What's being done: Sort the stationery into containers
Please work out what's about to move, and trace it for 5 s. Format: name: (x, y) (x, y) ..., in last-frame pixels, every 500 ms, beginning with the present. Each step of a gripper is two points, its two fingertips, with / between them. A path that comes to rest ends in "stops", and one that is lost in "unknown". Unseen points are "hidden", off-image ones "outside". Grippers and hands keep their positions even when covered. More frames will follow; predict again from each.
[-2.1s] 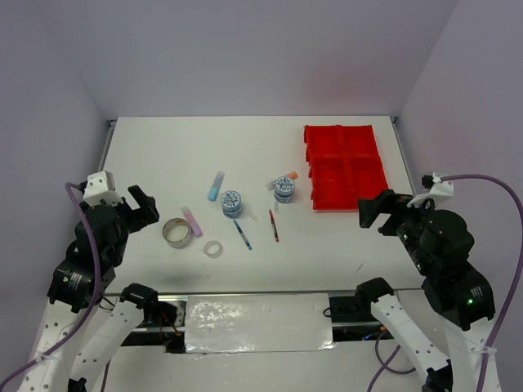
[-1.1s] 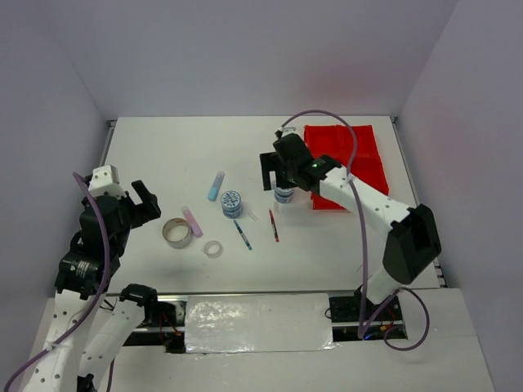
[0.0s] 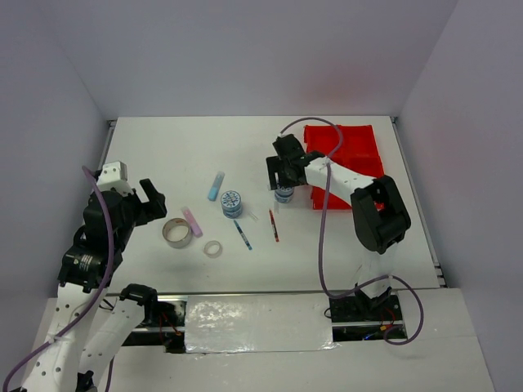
blue jar with patterned lid: (284, 190) (284, 188) (319, 127) (324, 128) (323, 131) (321, 132) stops
robot's left gripper: (132, 201)/(163, 194) (132, 201)/(163, 194) (132, 201)/(164, 194) (136, 201)/(167, 195) (140, 200)/(170, 195) (142, 200)/(173, 195) (144, 200)/(174, 196) (141, 200)/(171, 195) (123, 206)/(154, 195) (127, 205)/(157, 195) (130, 204)/(160, 195)
robot's right gripper: (276, 186)/(297, 182) (277, 182)/(296, 180) (313, 118)/(333, 122) (315, 120)/(334, 122) (316, 123)/(334, 125) (314, 127)/(331, 129) (310, 121)/(333, 123) (302, 119)/(327, 120) (224, 163)/(251, 155) (218, 202)/(242, 192) (225, 209)/(243, 201)

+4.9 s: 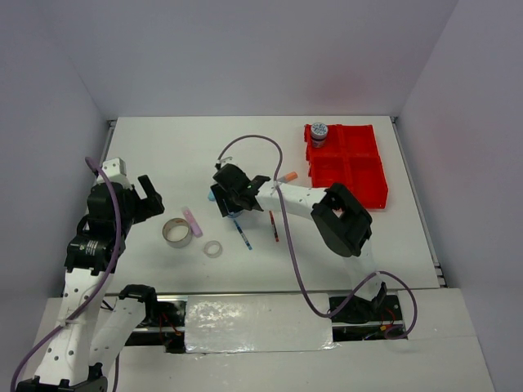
blue jar with patterned lid: (232, 204) (242, 180) (325, 124) (325, 131) (326, 134) (326, 138) (325, 140) (322, 145) hidden (320, 147) (320, 147)
robot's right gripper: (225, 209)/(243, 201) (231, 188)/(250, 181) (318, 119)/(338, 123) (318, 131)/(337, 133) (319, 134)/(337, 137) (318, 138)/(336, 141) (318, 141)/(336, 143) (311, 131)/(336, 134) (265, 162)/(292, 157) (268, 221)/(281, 217) (270, 231)/(279, 227)

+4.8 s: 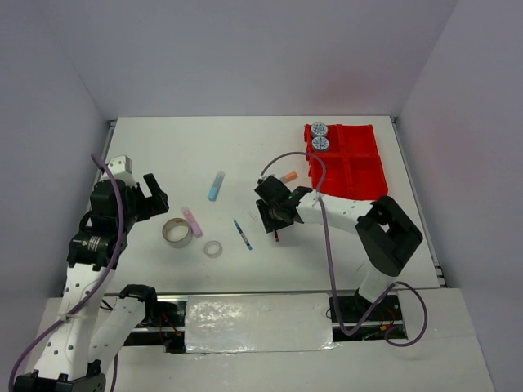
red pen: (274, 225) (275, 225) (275, 209) (310, 192) (310, 193) (308, 195) (307, 196) (305, 197) (304, 199) (294, 206) (275, 217)
clear pen cap: (253, 216) (253, 216) (253, 216) (253, 216) (253, 216) (253, 216) (253, 216) (253, 216) hidden hidden (245, 171)
robot's left gripper: (136, 202)/(166, 194) (135, 202)/(165, 194) (144, 200)/(172, 191) (220, 198)/(243, 187) (243, 202)/(263, 190) (241, 213)/(260, 201) (241, 219)/(257, 208) (248, 216)/(253, 213) (247, 216)/(251, 214) (241, 184)/(247, 182) (241, 164)/(246, 165)
robot's right gripper: (268, 228)/(279, 224) (275, 229)/(278, 228) (278, 216)/(278, 216) (312, 197)/(312, 197) (313, 201)/(313, 201) (311, 201)/(311, 201) (310, 203)/(310, 203) (309, 204)/(309, 204) (310, 205)/(310, 205) (301, 207)/(301, 207) (273, 224)/(273, 224)

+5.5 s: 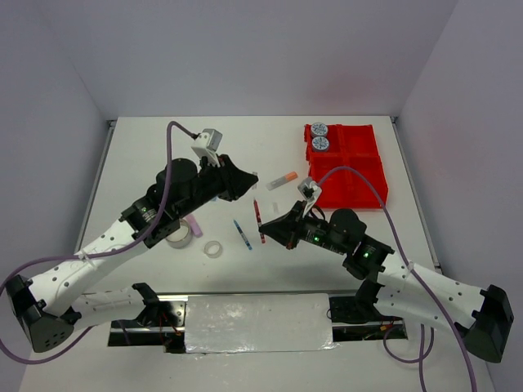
red pen: (259, 220) (260, 216) (260, 212) (261, 211) (261, 207) (259, 207) (258, 207) (258, 206) (258, 204) (258, 202) (260, 196)
robot's right gripper: (260, 226)/(260, 226) (260, 222)/(260, 222) (260, 218)/(260, 218) (261, 216)/(261, 216) (262, 212)/(262, 212) (260, 212)/(260, 212) (259, 212)/(259, 212) (259, 212)/(259, 212) (259, 210)/(259, 210) (259, 208)/(259, 208) (260, 201)/(260, 201)

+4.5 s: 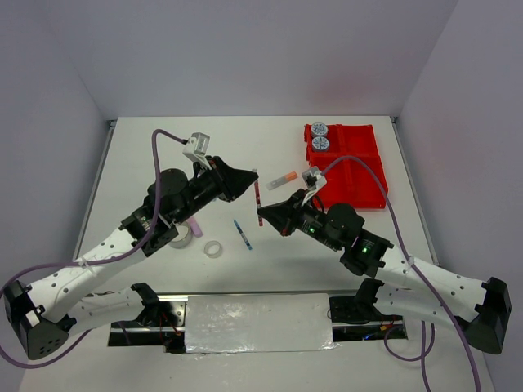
robot's left gripper: (253, 174)/(257, 174) (255, 169)/(258, 169) (256, 170)/(262, 172) (260, 177)/(263, 178) (263, 182)/(267, 185) (266, 190)/(268, 193) (262, 181)/(274, 198) (251, 172)/(267, 190) (248, 168)/(260, 187) (251, 171)/(259, 183) (256, 175)/(259, 179)
robot's right gripper: (260, 207)/(260, 207) (260, 202)/(260, 202) (263, 201)/(263, 201) (263, 199)/(263, 199) (257, 207)/(262, 200) (253, 205)/(254, 202) (254, 201)/(255, 199) (251, 201)/(253, 199) (246, 207)/(247, 204) stops

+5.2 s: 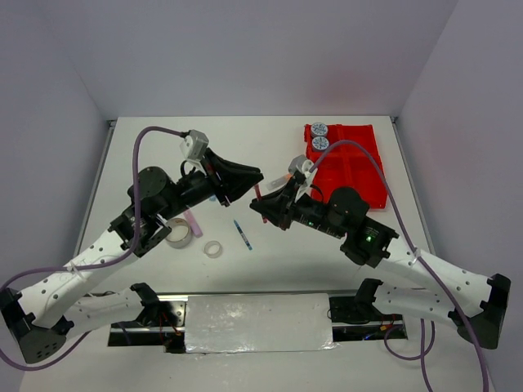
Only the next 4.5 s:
red pen: (260, 199) (259, 189) (251, 196) (293, 178) (333, 170) (328, 174) (326, 182) stops
clear pen cap: hidden hidden (240, 178) (291, 158) (337, 154) hidden hidden hidden hidden hidden
robot's left gripper: (260, 172)/(263, 176) (256, 163)/(260, 167) (241, 170)/(248, 174) (189, 148)/(215, 150) (184, 156)/(210, 149) (178, 156)/(204, 150) (181, 155)/(207, 150) (200, 182)/(229, 177) (225, 229)/(252, 223) (233, 237)/(254, 228)
robot's right gripper: (250, 203)/(251, 200) (247, 188)/(249, 185) (242, 200)/(243, 197) (289, 174)/(291, 173) (329, 173)/(331, 174) (328, 171)/(330, 172) (325, 180)/(328, 182) (320, 174)/(334, 179) (295, 168)/(313, 169) (291, 176)/(309, 175)

